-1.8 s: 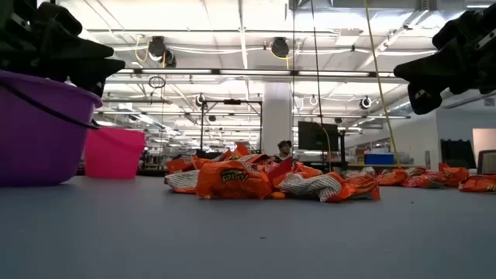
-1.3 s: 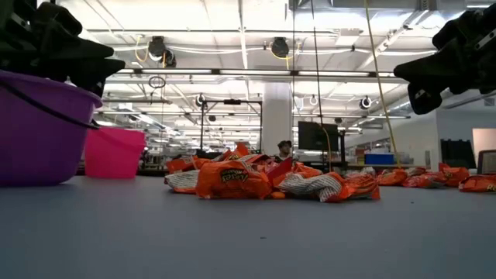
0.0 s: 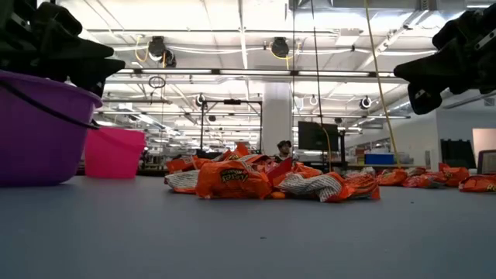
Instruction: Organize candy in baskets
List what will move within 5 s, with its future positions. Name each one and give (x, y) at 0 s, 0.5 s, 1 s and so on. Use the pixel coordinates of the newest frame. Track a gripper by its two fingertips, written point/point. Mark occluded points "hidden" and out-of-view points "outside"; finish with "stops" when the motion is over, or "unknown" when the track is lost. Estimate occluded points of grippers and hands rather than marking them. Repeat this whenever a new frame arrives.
robot's left gripper: (124, 66)/(112, 53) (124, 66)/(112, 53) (127, 63)/(117, 51) (133, 51)/(127, 40) (134, 54)/(130, 42) (134, 53)/(129, 42) (133, 46)/(128, 36) (129, 28)/(122, 18) (131, 33)/(124, 24) (131, 33)/(124, 24) (129, 27)/(123, 19)
robot's right gripper: (397, 71)/(396, 72) (397, 71)/(396, 72) (396, 68)/(396, 69) (396, 64)/(395, 65) (396, 64)/(395, 65) (385, 62)/(385, 63) (363, 55)/(363, 55) (304, 45)/(304, 45) (263, 97)/(266, 101) (234, 158)/(239, 156) (232, 148)/(232, 148)

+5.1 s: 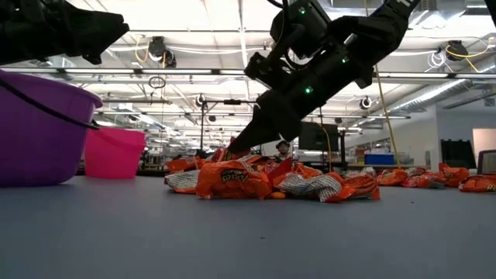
orange candy packet: (232, 154) (224, 78) (220, 60) (219, 52) (219, 51) (183, 56) (150, 92) (135, 111) hidden hidden hidden
robot's left gripper: (129, 26)/(123, 18) (150, 28)/(147, 20) (203, 48)/(202, 41) (215, 54)/(215, 46) (215, 51)/(215, 50) (177, 55)/(178, 56) (148, 94)/(149, 94) (133, 111)/(134, 112) (125, 114)/(128, 116) (139, 98)/(144, 96) (118, 92)/(114, 86)
robot's right gripper: (232, 143)/(232, 142) (230, 58)/(230, 58) (227, 51)/(227, 51) (224, 38)/(224, 38) (224, 35)/(225, 35) (247, 34)/(250, 35) (255, 57)/(258, 57) stops

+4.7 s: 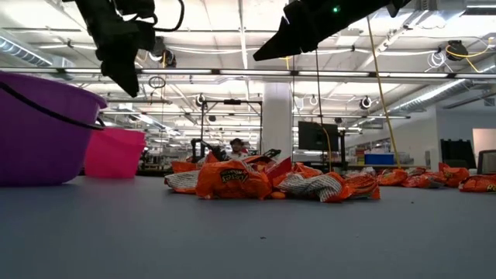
purple bucket with black handle: (40, 129) (38, 128) (38, 128) (38, 126) (41, 120) (47, 116) (19, 117) (27, 119) (29, 121) stops
robot's left gripper: (134, 96)/(136, 91) (104, 93)/(97, 87) (102, 100)/(90, 97) (105, 107)/(92, 104) (105, 115)/(101, 114) (115, 110)/(114, 110) (115, 105)/(113, 105) (137, 101)/(134, 99) (185, 85)/(185, 80) (199, 127)/(199, 126) (162, 104)/(165, 106)
robot's right gripper: (256, 58)/(258, 57) (255, 58)/(258, 57) (255, 58)/(258, 57) (255, 58)/(258, 57) (255, 58)/(258, 57) (255, 58)/(258, 57) (255, 58)/(258, 57) (256, 59)/(259, 59) (258, 65)/(262, 63) (263, 75)/(267, 73) (263, 73)/(266, 72)

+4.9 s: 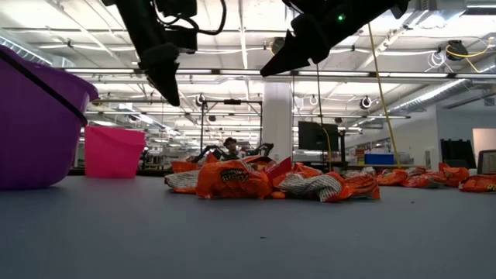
orange candy packet: hidden hidden hidden hidden hidden hidden hidden hidden hidden (227, 146) (188, 127)
robot's left gripper: (173, 105)/(176, 105) (134, 111)/(139, 113) (127, 114)/(132, 116) (126, 114)/(131, 116) (147, 112)/(151, 110) (197, 99)/(200, 93) (219, 143)/(223, 146) (217, 167)/(219, 171) (221, 171)/(222, 172) (217, 138)/(217, 138) (172, 81)/(172, 81)
robot's right gripper: (262, 73)/(266, 72) (262, 73)/(266, 72) (262, 73)/(266, 72) (262, 73)/(266, 72) (262, 73)/(266, 72) (262, 72)/(266, 71) (272, 58)/(275, 58) (277, 52)/(280, 53) stops

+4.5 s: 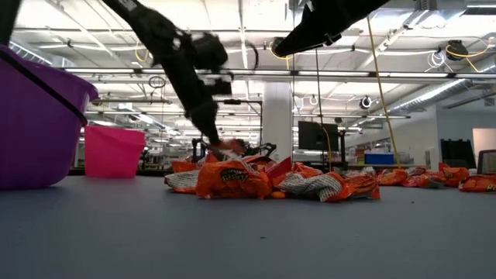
orange candy packet: (227, 146) (188, 127) (150, 108) (120, 107) hidden hidden hidden hidden hidden hidden hidden
robot's left gripper: (217, 138)/(217, 138) (172, 81)/(172, 81) (128, 92)/(128, 92) (113, 102)/(114, 103) (127, 104)/(133, 105) (183, 95)/(189, 90) (214, 117)/(220, 115) (227, 142)/(235, 141) (220, 166)/(228, 166) (220, 170)/(225, 170) (222, 174)/(224, 174)

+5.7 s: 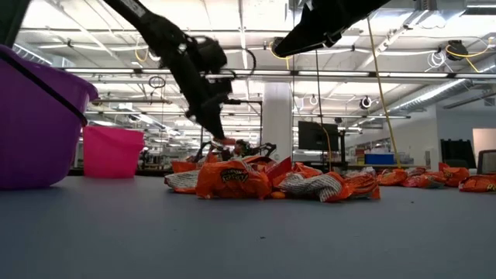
orange candy packet: (225, 141) (197, 95) (153, 82) (131, 103) hidden hidden hidden hidden hidden hidden hidden
robot's left gripper: (220, 134)/(221, 134) (191, 90)/(192, 90) (147, 80)/(148, 80) (124, 101)/(126, 102) (121, 107)/(123, 108) (132, 102)/(138, 104) (184, 94)/(190, 91) (216, 125)/(223, 122) (230, 145)/(237, 144) (239, 169)/(247, 168) (242, 172)/(247, 172)

